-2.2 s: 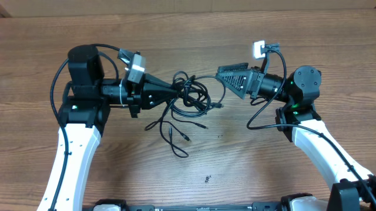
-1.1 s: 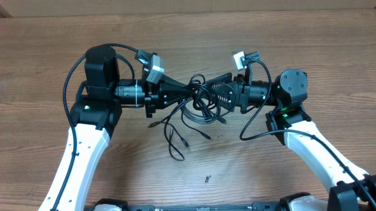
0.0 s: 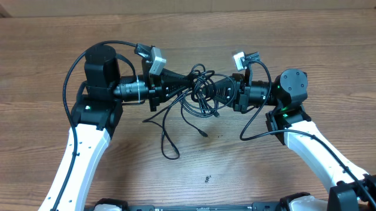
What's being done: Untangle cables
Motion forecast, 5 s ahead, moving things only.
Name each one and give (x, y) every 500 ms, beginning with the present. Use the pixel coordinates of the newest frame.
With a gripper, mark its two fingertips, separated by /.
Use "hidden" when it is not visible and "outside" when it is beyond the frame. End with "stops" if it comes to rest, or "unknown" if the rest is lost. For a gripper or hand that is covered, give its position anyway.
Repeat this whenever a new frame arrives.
black cable bundle: (194, 100) (188, 90) (180, 79) (183, 81) (197, 86) (198, 87) (196, 86) (186, 85) (192, 92) (202, 96) (211, 97)
robot's left gripper: (191, 81)/(191, 81) (170, 77)/(170, 77) (164, 77)/(164, 77) (179, 80)/(179, 80) (187, 84)/(187, 84) (191, 86)/(191, 87) (185, 84)/(185, 84) (177, 84)/(177, 84) (181, 90)/(181, 90) (193, 95)/(193, 95) (201, 95)/(201, 95)
robot's right gripper: (203, 90)/(203, 90) (225, 80)/(225, 80) (237, 78)/(237, 77) (223, 86)/(223, 85) (219, 88)/(219, 86) (219, 85)/(219, 85) (241, 76)/(241, 76) (255, 75)/(255, 75) (234, 93)/(234, 82) (224, 97)/(225, 84) (217, 102)/(217, 90)

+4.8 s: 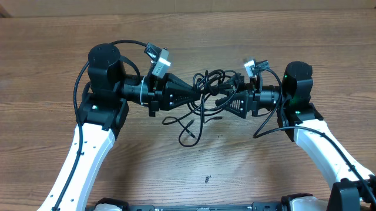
black cable bundle: (208, 98) (215, 96) (208, 87) (201, 80) (229, 79) (241, 96) (244, 108) (244, 114) stops
robot's left gripper: (200, 96)/(200, 96) (210, 97)/(210, 97) (206, 93)/(206, 93) (183, 83)/(183, 83) (170, 80)/(170, 80) (170, 83)/(170, 83) (175, 90)/(175, 90) (174, 90)/(174, 90) stops
robot's right gripper: (217, 102)/(217, 89) (217, 98)/(217, 93) (217, 92)/(217, 92) (231, 85)/(231, 85) (258, 82)/(258, 82) (255, 79)/(255, 79) (241, 85)/(241, 86) (253, 99)/(272, 112) (271, 101)/(295, 110) (269, 106)/(295, 105) (262, 112)/(286, 110)

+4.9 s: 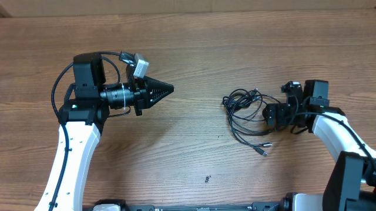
black cable bundle: (247, 114) (246, 114) (245, 115) (259, 103) (274, 91) (227, 114) (211, 110) (204, 117) (201, 125) (203, 122) (202, 117)
robot's left gripper: (173, 88)/(173, 88) (173, 88)/(173, 88) (173, 88)/(173, 88) (173, 88)/(173, 88) (174, 83)/(179, 96) (185, 82)/(186, 107) (184, 81)/(187, 111) (183, 81)/(187, 109) (197, 94)/(195, 120) (200, 109)/(200, 110) (189, 102)/(189, 103)
robot's right gripper: (263, 113)/(288, 111) (258, 113)/(281, 109) (267, 113)/(267, 113) (271, 97)/(271, 97) (281, 81)/(281, 81) (247, 96)/(247, 96) (230, 99)/(230, 99) (224, 106)/(224, 106) (223, 111)/(223, 111) (224, 107)/(224, 107) (252, 83)/(252, 83)

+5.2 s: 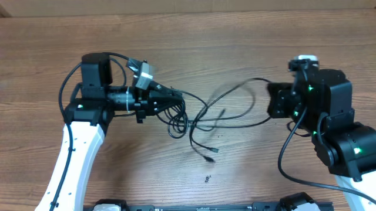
black cable bundle: (201, 115) (199, 111) (186, 115) (187, 117) (188, 118) (188, 117) (187, 114) (185, 109) (186, 103) (189, 101) (188, 104)
robot's left gripper: (180, 97)/(180, 98) (174, 96)/(174, 96) (174, 96)/(174, 96) (175, 96)/(175, 97) (188, 101)/(188, 102) (189, 95)/(189, 96) (189, 95)/(189, 95) (184, 90)/(183, 91) (173, 85)/(173, 85) stops
robot's right gripper: (273, 88)/(273, 88) (278, 83)/(304, 86) (244, 115)/(266, 91) (221, 119)/(231, 91) (209, 122)/(215, 92) (200, 127)/(201, 106) (200, 113)/(200, 113) (215, 108)/(215, 108) (251, 87)/(251, 87) (256, 84)/(286, 72) (235, 106)/(250, 77)

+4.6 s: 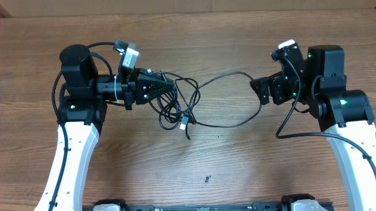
black cable bundle: (189, 102) (188, 105) (191, 109) (194, 111) (196, 109) (195, 111) (192, 112) (186, 108) (184, 107) stops
robot's left gripper: (172, 85)/(172, 85) (172, 85)/(172, 85) (182, 87)/(182, 87) (184, 87)/(184, 87) (190, 86)/(190, 87) (190, 86)/(190, 86) (181, 82)/(181, 83) (174, 79)/(174, 79) (169, 77)/(169, 77) (169, 77)/(169, 77) (170, 80)/(170, 80)
robot's right gripper: (252, 84)/(280, 70) (232, 110)/(243, 79) (211, 123)/(212, 90) (204, 126)/(202, 94) (202, 126)/(200, 97) (201, 113)/(201, 111) (203, 111)/(203, 111) (222, 95)/(222, 95) (249, 82)/(267, 76) (232, 87)/(256, 77) (219, 98)/(229, 88)

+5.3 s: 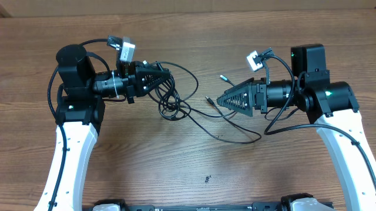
black cable bundle: (186, 101) (187, 97) (189, 93) (193, 92) (193, 92) (194, 94) (196, 92) (196, 88) (196, 87) (194, 88) (193, 92)
robot's left gripper: (169, 74)/(169, 74) (170, 68)/(171, 68) (171, 61)/(171, 61) (180, 62)/(180, 62) (180, 61)/(180, 62) (181, 61)/(181, 62) (180, 58)/(184, 67) (179, 61)/(181, 65) (180, 65)/(180, 65) (175, 67)/(175, 67) (171, 69)/(171, 69)
robot's right gripper: (220, 102)/(225, 94) (202, 106)/(207, 97) (187, 95)/(196, 92) (187, 91)/(195, 90) (185, 89)/(191, 88) (182, 91)/(182, 91) (184, 88)/(184, 88) (186, 85)/(186, 85) (185, 84)/(185, 84) (186, 88)/(186, 88) (189, 96)/(189, 96)

